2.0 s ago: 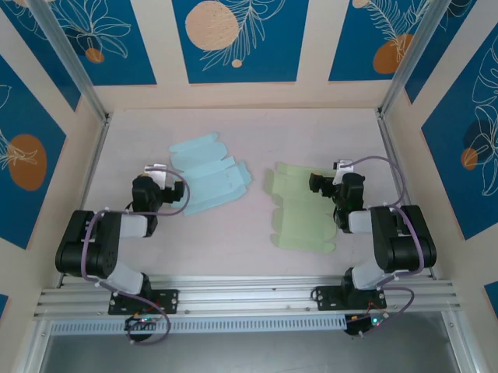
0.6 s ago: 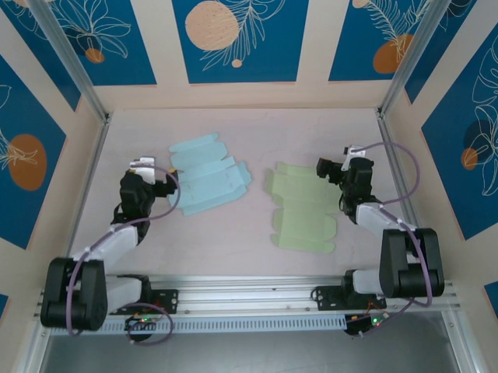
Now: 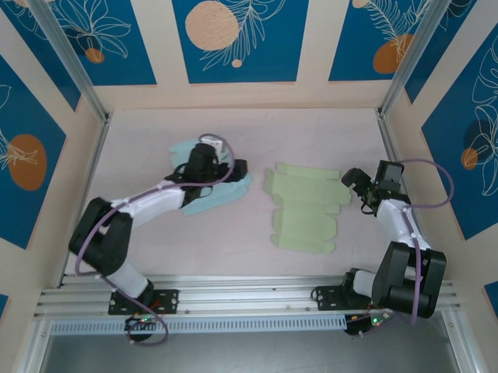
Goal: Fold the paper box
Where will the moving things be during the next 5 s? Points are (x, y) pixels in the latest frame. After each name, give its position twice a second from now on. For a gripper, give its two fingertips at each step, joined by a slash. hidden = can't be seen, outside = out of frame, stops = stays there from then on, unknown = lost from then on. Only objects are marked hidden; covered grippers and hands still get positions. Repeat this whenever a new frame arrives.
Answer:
green paper box blank: (305, 206) (305, 206) (305, 206) (300, 205) (300, 206) (277, 193) (270, 188) (270, 181) (268, 174) (260, 170) (252, 172)
light blue paper box blank: (208, 175) (208, 175) (197, 172) (182, 169) stops
robot's left gripper: (220, 164)/(243, 165) (262, 172)/(281, 175) (254, 175)/(274, 176) (246, 176)/(265, 176) (267, 176)/(268, 176) (242, 163)/(243, 163) (237, 159)/(237, 159) (234, 153)/(234, 153) (231, 152)/(231, 152) (214, 147)/(228, 155) (207, 109)/(224, 128)
robot's right gripper: (350, 178)/(370, 196) (348, 182)/(369, 200) (348, 182)/(369, 200) (349, 183)/(370, 201) (346, 182)/(366, 199) (318, 176)/(341, 186) (306, 170)/(326, 175) (305, 167)/(319, 171) (305, 165)/(305, 165) (302, 163)/(303, 162) (291, 162)/(292, 162)

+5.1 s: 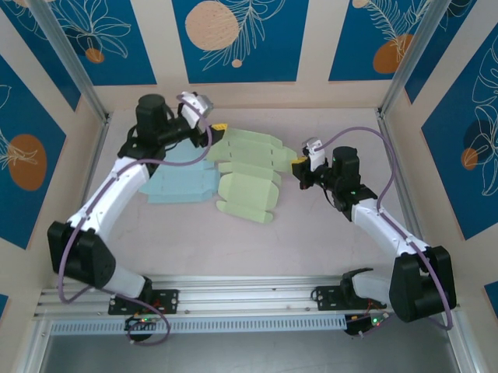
green paper box blank: (251, 172) (250, 173) (251, 179) (258, 182) (264, 184) (263, 183) (261, 185) (261, 186) (261, 186) (262, 188) (262, 190)
robot's left gripper: (212, 106)/(225, 125) (238, 123)/(242, 147) (244, 144)/(244, 149) (253, 165)/(253, 166) (259, 156)/(259, 156) (257, 158)/(257, 159) (257, 161)/(257, 161) (257, 161)/(257, 162) (257, 162)/(257, 162) (257, 162)/(257, 162) (258, 162)/(259, 168)
robot's right gripper: (291, 162)/(292, 162) (289, 163)/(289, 162) (290, 163)/(291, 163) (302, 169)/(312, 168) (300, 152)/(315, 157) (281, 146)/(296, 151) (274, 143)/(296, 151) (272, 144)/(292, 153) (266, 154)/(285, 163) (269, 158)/(283, 166) (269, 158)/(276, 162)

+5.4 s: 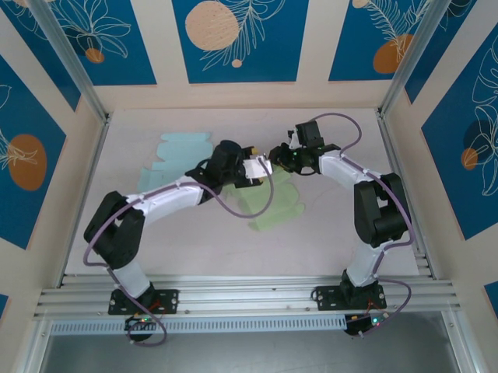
green paper box blank: (262, 192) (264, 194) (266, 196) (268, 200) (266, 190) (264, 179) (262, 174) stops
robot's left gripper: (256, 154)/(261, 174) (251, 142)/(262, 160) (252, 162)/(262, 177) (254, 169)/(259, 180) (259, 166)/(260, 171) (255, 160)/(256, 164) (250, 151)/(253, 160) (248, 147)/(252, 158) (248, 148)/(251, 158) (249, 143)/(253, 153) (250, 140)/(251, 141)
robot's right gripper: (269, 159)/(275, 162) (269, 160)/(274, 163) (269, 162)/(274, 165) (269, 162)/(274, 165) (282, 159)/(290, 164) (299, 170)/(307, 176) (293, 166)/(301, 172) (286, 166)/(294, 170) (280, 163)/(287, 167) (284, 164)/(284, 164) (286, 164)/(286, 165)

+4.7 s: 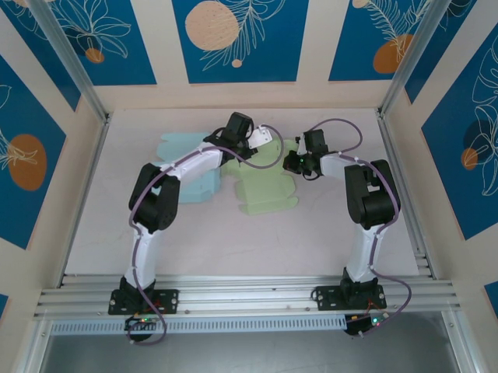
green paper box blank: (261, 173) (262, 175) (264, 180) (266, 185) (266, 186) (266, 186) (264, 186) (260, 188) (256, 191) stops
robot's left gripper: (248, 138)/(253, 147) (249, 144)/(249, 145) (251, 151)/(251, 151) (253, 156)/(253, 156) (254, 157)/(254, 158) stops
robot's right gripper: (285, 164)/(285, 164) (285, 164)/(286, 164) (279, 163)/(283, 165) (278, 172)/(285, 176) (309, 157)/(315, 163) (303, 146)/(307, 152) (290, 160)/(293, 165) (285, 167)/(290, 172) (283, 172)/(289, 177) stops

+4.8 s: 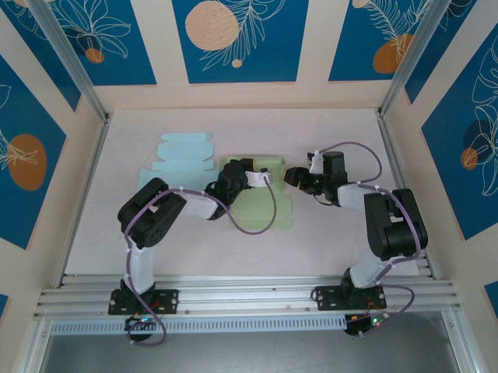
green paper box blank: (256, 191) (258, 190) (260, 190) (262, 189) (263, 188) (266, 188) (267, 188) (267, 188) (267, 187) (267, 186) (268, 183)
robot's right gripper: (283, 176)/(292, 180) (279, 174)/(289, 177) (276, 171)/(288, 174) (274, 173)/(288, 174) (277, 172)/(291, 173) (285, 172)/(298, 175) (302, 164)/(312, 168) (305, 161)/(313, 166) (293, 172)/(300, 176) (284, 174)/(293, 177) (280, 170)/(291, 173)

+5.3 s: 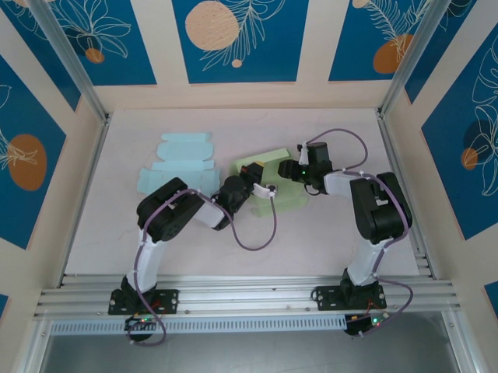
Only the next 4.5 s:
green paper box blank: (269, 181) (270, 175) (269, 171) (268, 171) (268, 171) (267, 170) (267, 169) (265, 190) (264, 197) (264, 191)
robot's left gripper: (263, 164)/(263, 165) (265, 167)/(265, 167) (255, 98)/(261, 106) (242, 126)/(253, 136) (235, 136)/(246, 145) (237, 149)/(241, 152) (244, 147)/(244, 147) (257, 148)/(257, 148) (259, 167)/(259, 168) (262, 158)/(262, 159)
robot's right gripper: (281, 168)/(292, 170) (281, 154)/(294, 156) (285, 153)/(300, 155) (289, 151)/(312, 156) (293, 155)/(316, 160) (295, 154)/(318, 160) (302, 155)/(324, 163) (314, 156)/(332, 168) (311, 168)/(320, 175) (291, 177)/(300, 182)

